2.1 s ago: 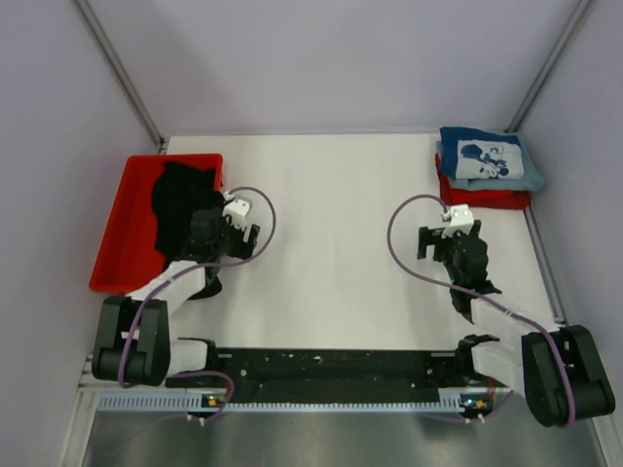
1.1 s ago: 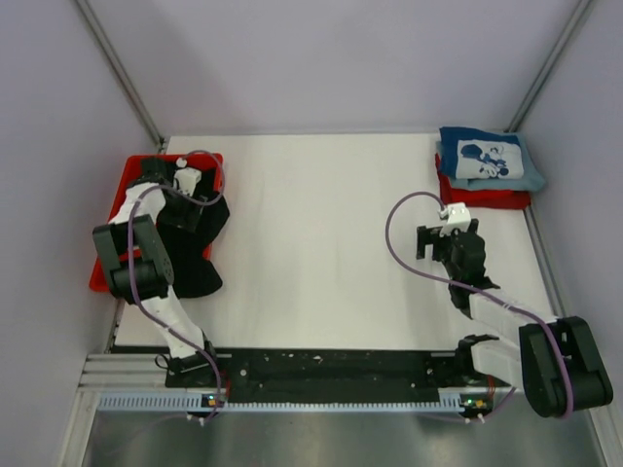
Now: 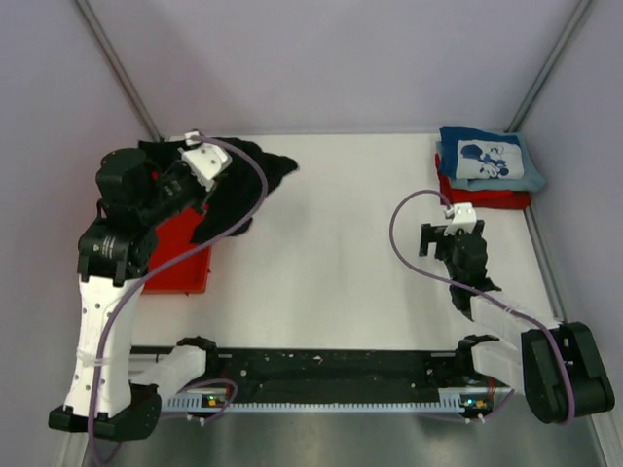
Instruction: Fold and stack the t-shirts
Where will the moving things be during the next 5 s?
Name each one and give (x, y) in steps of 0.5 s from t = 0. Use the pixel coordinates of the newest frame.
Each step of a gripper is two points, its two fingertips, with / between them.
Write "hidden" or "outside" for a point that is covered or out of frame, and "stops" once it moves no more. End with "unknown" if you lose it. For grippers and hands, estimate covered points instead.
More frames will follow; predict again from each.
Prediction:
black t-shirt: (222, 185) (264, 226) (304, 265) (303, 265) (311, 249) (329, 221) (308, 251) (284, 282) (284, 282) (284, 281) (288, 263)
robot's left gripper: (225, 169)/(225, 169) (292, 194)/(301, 211) (251, 256)/(262, 273) (254, 285)/(258, 291) (239, 226)/(239, 226) (199, 182)/(199, 182) (200, 185)/(200, 185) (211, 206)/(211, 206) (209, 218)/(209, 218) (208, 222)/(208, 222) (197, 219)/(197, 219)
robot's right gripper: (424, 232)/(459, 230) (417, 214)/(445, 212) (354, 268)/(373, 263) (337, 281)/(342, 279) (375, 223)/(376, 223) (436, 167)/(438, 166) (447, 146)/(448, 145) (355, 246)/(370, 232) (318, 300)/(335, 292) (315, 310)/(327, 307) (336, 272)/(337, 271)

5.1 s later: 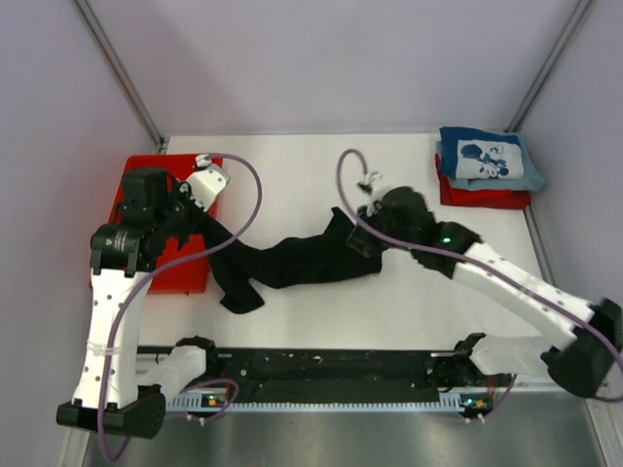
black t-shirt: (288, 260) (338, 232) (391, 262) (335, 253) (339, 239) (339, 239) (339, 238) (341, 228) (359, 232) (374, 233) (351, 161)
robot's left gripper: (195, 213)/(195, 213) (175, 186)/(175, 186) (172, 195)/(172, 195) (226, 163)/(228, 165) (234, 171)/(247, 186) (232, 287)/(236, 308) (222, 304)/(225, 317) (224, 294)/(224, 294) (203, 248)/(203, 248) (188, 221)/(188, 221) (179, 94)/(179, 94)
robot's right gripper: (348, 241)/(349, 241) (480, 145)/(481, 144) (532, 136)/(534, 135) (426, 128)/(427, 127) (417, 169)/(443, 165) (426, 265)/(449, 274) (424, 286)/(443, 299) (426, 288)/(427, 289) (469, 224)/(470, 224) (488, 206)/(489, 206) (482, 54)/(483, 55)

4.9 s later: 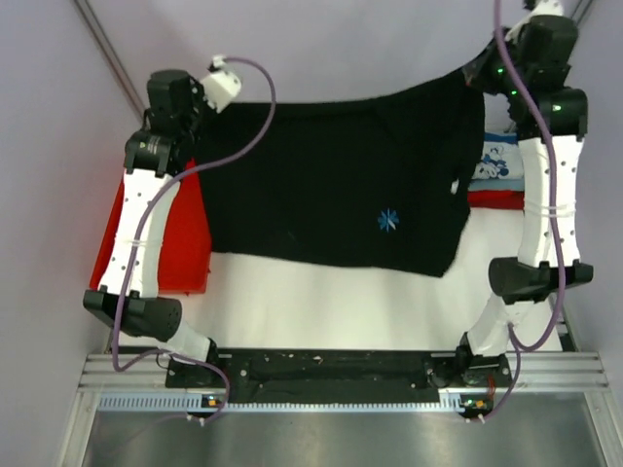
black t-shirt: (345, 181) (368, 121) (359, 214) (343, 248) (342, 247) (341, 237) (349, 225) (350, 221) stops
robot's left gripper: (186, 109)/(186, 109) (179, 106)/(179, 106) (232, 276)/(234, 285) (240, 310)/(239, 331) (253, 328)/(248, 350) (246, 331)/(246, 331) (249, 280)/(249, 280) (240, 262)/(240, 262) (212, 215)/(218, 221) (243, 247)/(247, 258) (234, 279)/(238, 294)
robot's right gripper: (468, 65)/(469, 65) (535, 74)/(536, 74) (444, 249)/(445, 249) (437, 261)/(438, 261) (445, 255)/(446, 255) (449, 250)/(450, 250) (444, 228)/(445, 228) (436, 208)/(437, 209) (433, 207)/(433, 207) (433, 189)/(447, 194) (457, 248)/(473, 258)

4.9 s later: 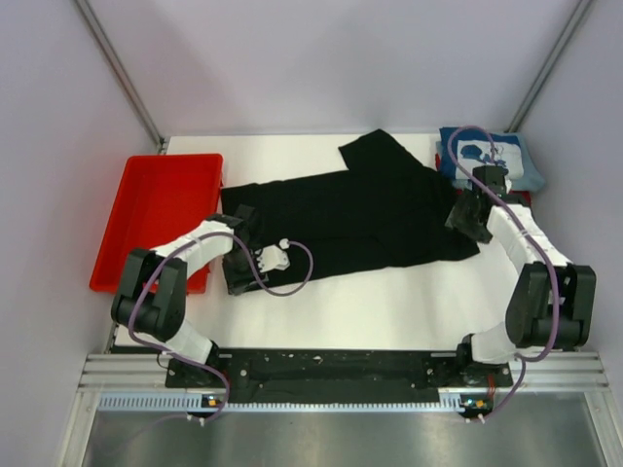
black t-shirt: (351, 220) (351, 217) (350, 216) (353, 224) (351, 247) (353, 273) (354, 276) (354, 276) (354, 276) (354, 277) (349, 285)
robot's left gripper: (235, 280)/(239, 294) (234, 279)/(235, 284) (235, 278)/(235, 278) (230, 272)/(230, 272) (215, 298)/(215, 298) (211, 310)/(212, 321) (227, 229)/(234, 244) (240, 215)/(247, 226) (239, 227)/(247, 237) (244, 235)/(244, 235) (237, 248)/(237, 248)
robot's right gripper: (453, 229)/(473, 238) (466, 251)/(478, 261) (464, 243)/(477, 256) (473, 258)/(473, 259) (474, 282)/(474, 283) (492, 287)/(502, 316) (475, 195)/(496, 219) (398, 158)/(418, 160) (382, 183)/(403, 182) (390, 190)/(391, 190) (424, 217)/(425, 217)

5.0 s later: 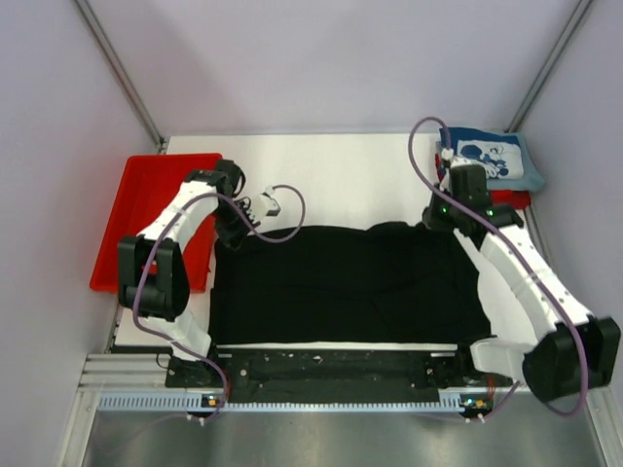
black t-shirt: (349, 285) (349, 303) stops
robot's left gripper: (237, 249)/(237, 249) (233, 289)/(233, 289) (226, 287)/(231, 302) (238, 285)/(238, 285) (242, 270)/(245, 276) (362, 257)/(363, 269) (385, 268)/(388, 278) (386, 289)/(386, 289) (374, 295)/(374, 297) (401, 273)/(403, 281) (398, 272)/(402, 281)
robot's right gripper: (425, 219)/(426, 219) (431, 273)/(432, 274) (440, 280)/(454, 294) (425, 261)/(427, 262) (438, 272)/(449, 280) (440, 284)/(445, 288) (441, 285)/(442, 286) (443, 284)/(444, 285) (435, 276)/(450, 286) (434, 295)/(445, 307) (437, 306)/(447, 321)

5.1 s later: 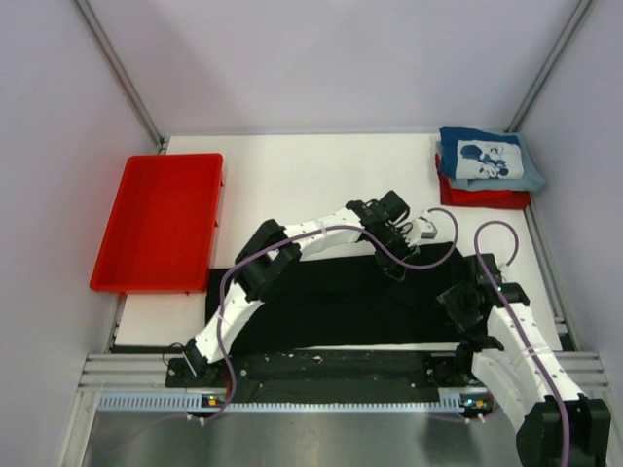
robot's left gripper: (399, 272)/(402, 281) (399, 282)/(399, 282) (400, 285)/(400, 285) (400, 284)/(400, 285) (402, 274)/(405, 283) (405, 275)/(409, 285) (403, 267)/(407, 278) (406, 277)/(408, 283) (409, 280)/(410, 289) (407, 281)/(407, 291) (385, 246)/(389, 258)
robot's right gripper: (438, 307)/(447, 321) (438, 308)/(440, 312) (429, 311)/(432, 315) (428, 314)/(433, 320) (430, 319)/(431, 320) (430, 319)/(431, 320) (430, 319)/(431, 320) (430, 320)/(431, 320) (430, 320)/(431, 320) (427, 320)/(434, 327) (435, 286)/(435, 287)

